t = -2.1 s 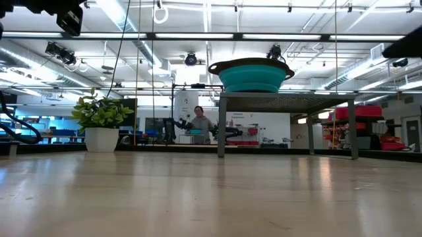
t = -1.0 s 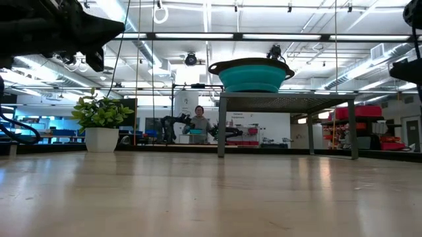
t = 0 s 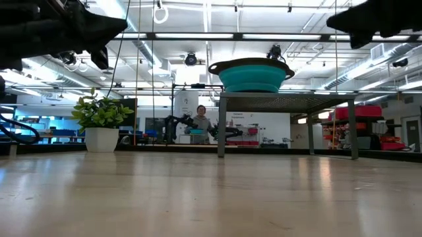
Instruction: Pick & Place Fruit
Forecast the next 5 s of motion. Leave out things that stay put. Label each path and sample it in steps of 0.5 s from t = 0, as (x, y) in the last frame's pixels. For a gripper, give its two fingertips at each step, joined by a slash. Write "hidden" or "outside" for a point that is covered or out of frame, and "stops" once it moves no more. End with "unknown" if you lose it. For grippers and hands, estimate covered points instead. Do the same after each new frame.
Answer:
robot's left gripper: (128, 24)/(127, 24) (125, 38)/(125, 38) (124, 38)/(124, 38) (124, 42)/(124, 42) (121, 42)/(121, 42) (109, 37)/(109, 37) (113, 43)/(111, 41) stops
robot's right gripper: (328, 21)/(327, 22) (344, 50)/(343, 50) (340, 56)/(339, 57) (332, 68)/(332, 69) (328, 65)/(327, 66) stops

